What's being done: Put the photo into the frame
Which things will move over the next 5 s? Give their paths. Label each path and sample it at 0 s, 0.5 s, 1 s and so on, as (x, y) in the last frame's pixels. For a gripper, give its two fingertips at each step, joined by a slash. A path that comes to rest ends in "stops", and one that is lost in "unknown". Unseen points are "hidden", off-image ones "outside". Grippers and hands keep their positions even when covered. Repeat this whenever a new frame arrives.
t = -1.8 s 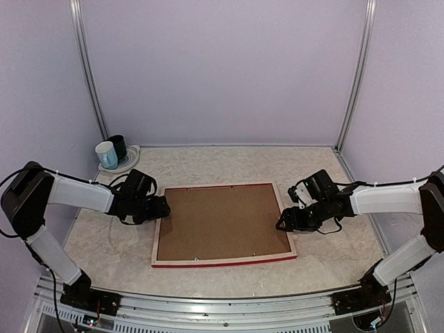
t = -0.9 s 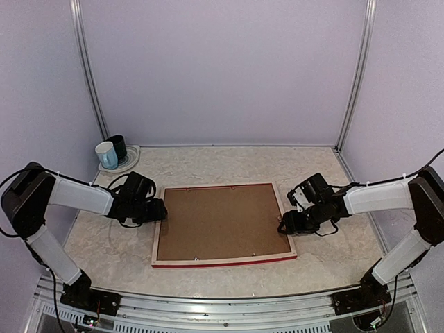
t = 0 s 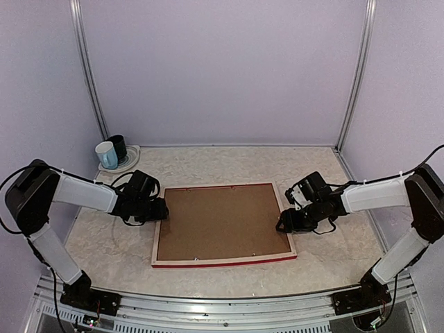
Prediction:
robot's right gripper: (277, 228)/(290, 228) (277, 229)/(290, 228) (276, 229)/(290, 228) (276, 228)/(289, 228) (276, 228)/(289, 228) (275, 228)/(289, 228) (273, 224)/(289, 224) (271, 207)/(286, 207) (274, 215)/(287, 214) (276, 215)/(284, 214) (274, 215)/(283, 214)

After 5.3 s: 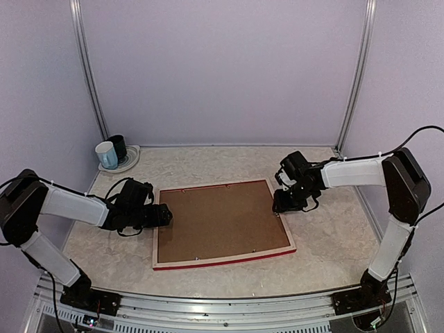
robot's left gripper: (151, 219)/(171, 216) (151, 219)/(171, 216) (151, 219)/(171, 216) (150, 219)/(170, 216) (149, 220)/(169, 217) (147, 220)/(167, 217) (144, 220)/(164, 217) (144, 220)/(163, 218) (143, 220)/(162, 217) (142, 217)/(163, 214) (165, 187)/(189, 186)
robot's right gripper: (273, 210)/(283, 209) (277, 214)/(286, 213) (276, 214)/(283, 213) (276, 214)/(282, 213) (277, 215)/(283, 213) (277, 215)/(282, 214) (277, 216)/(284, 213) (277, 216)/(284, 213) (278, 216)/(283, 214) (277, 220)/(287, 215) (280, 215)/(293, 209)

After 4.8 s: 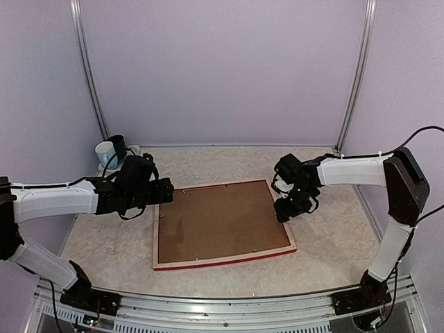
robot's left gripper: (150, 192)/(173, 189) (203, 209)/(227, 214) (218, 229)/(240, 237) (241, 220)/(262, 226) (253, 230)/(273, 237) (253, 231)/(272, 236) (253, 231)/(271, 236) (253, 231)/(271, 236) (253, 231)/(271, 236) (252, 231)/(270, 236) (249, 231)/(267, 236)
robot's right gripper: (279, 219)/(292, 214) (278, 208)/(292, 204) (277, 212)/(290, 208) (276, 212)/(289, 208) (277, 214)/(289, 209) (279, 218)/(292, 213) (278, 217)/(290, 213) (275, 215)/(285, 211) (278, 215)/(284, 212) (279, 216)/(284, 213) (279, 218)/(287, 214)

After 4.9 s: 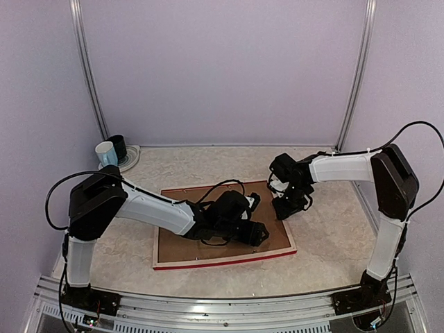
robot's left gripper: (249, 231)/(267, 236) (248, 231)/(266, 237) (242, 231)/(260, 236) (230, 230)/(249, 235) (217, 220)/(238, 225) (252, 225)/(270, 229) (259, 229)/(276, 231) (259, 229)/(274, 230) (257, 229)/(273, 230) stops
robot's right gripper: (279, 218)/(287, 214) (279, 218)/(285, 215) (278, 215)/(282, 213) (275, 204)/(286, 200) (275, 208)/(286, 204) (278, 211)/(288, 207) (277, 210)/(287, 206) (274, 211)/(284, 208) (275, 213)/(284, 209) stops

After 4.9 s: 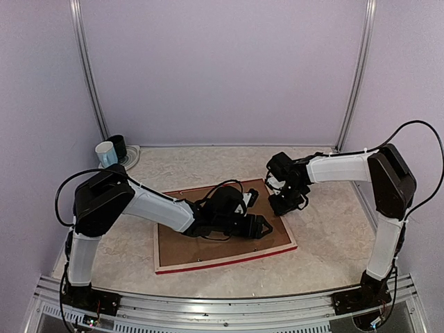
robot's left gripper: (255, 229)/(271, 230) (254, 229)/(269, 230) (252, 229)/(268, 231) (251, 229)/(268, 231) (236, 214)/(259, 219) (229, 218)/(248, 241) (233, 247)/(242, 274) (236, 252)/(240, 268) (237, 257)/(238, 261) (239, 254)/(240, 258) (239, 242)/(240, 247)
robot's right gripper: (277, 213)/(282, 211) (272, 208)/(280, 205) (274, 211)/(281, 208) (272, 211)/(281, 208) (274, 207)/(295, 201) (287, 213)/(311, 208) (293, 210)/(316, 206) (291, 214)/(313, 210) (291, 212)/(313, 208) (288, 213)/(306, 208) (285, 207)/(299, 194)

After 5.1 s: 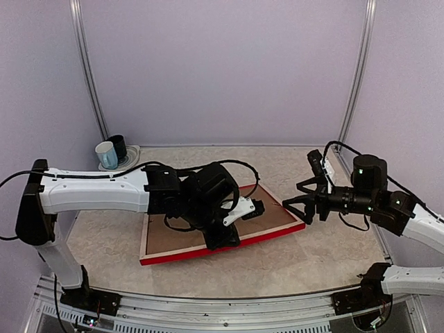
red wooden picture frame: (216, 222) (212, 212) (210, 197) (209, 200) (205, 206) (202, 215) (201, 221) (200, 220) (199, 218) (198, 212) (202, 197)
robot's left gripper: (236, 238)/(237, 243) (235, 207)/(238, 210) (236, 175)/(240, 175) (238, 177)/(240, 176) (226, 188)/(228, 187) (222, 199)/(224, 198) (223, 208)/(224, 207) (220, 207)/(221, 206) (217, 206)/(218, 205) (209, 178)/(213, 171) (167, 125)/(170, 115)
robot's right gripper: (283, 204)/(297, 187) (289, 168)/(309, 153) (315, 146)/(340, 143) (295, 178)/(317, 157) (293, 202)/(303, 165) (291, 206)/(295, 167) (284, 206)/(284, 171) (293, 197)/(293, 183) (289, 196)/(289, 185) (288, 199)/(287, 189) (285, 183)/(285, 175)

